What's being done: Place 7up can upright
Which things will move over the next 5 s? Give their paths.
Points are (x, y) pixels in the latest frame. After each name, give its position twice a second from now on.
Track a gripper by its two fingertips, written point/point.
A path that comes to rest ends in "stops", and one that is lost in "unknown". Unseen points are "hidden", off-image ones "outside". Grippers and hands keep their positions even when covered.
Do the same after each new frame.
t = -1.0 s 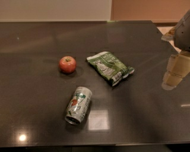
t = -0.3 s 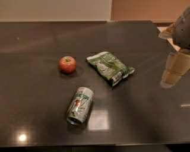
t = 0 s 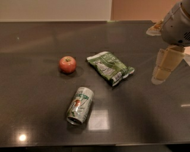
robot gripper: (147, 33)/(155, 83) (127, 32)/(141, 81) (107, 35)/(127, 82) (91, 39)/(118, 86) (76, 45)/(110, 89) (65, 56)/(106, 98) (56, 71)/(104, 106) (50, 85)/(102, 111) (49, 91)/(100, 112) (53, 96)/(98, 113) (60, 102)/(91, 114)

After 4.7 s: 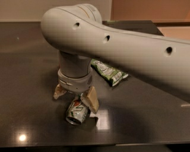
silver 7up can: (80, 106) (78, 105) (77, 101) (77, 93) (77, 83) (82, 81) (87, 83) (88, 86) (87, 88) (87, 88) (87, 90)
robot gripper: (55, 98)/(95, 113) (63, 104)/(88, 114) (66, 101)/(87, 110) (66, 91)/(87, 103) (67, 76)/(85, 93) (75, 69)/(86, 92) (82, 70)/(87, 94) (87, 73)/(87, 97) (87, 75)/(85, 98) (87, 78)/(84, 99) (87, 80)/(84, 100)

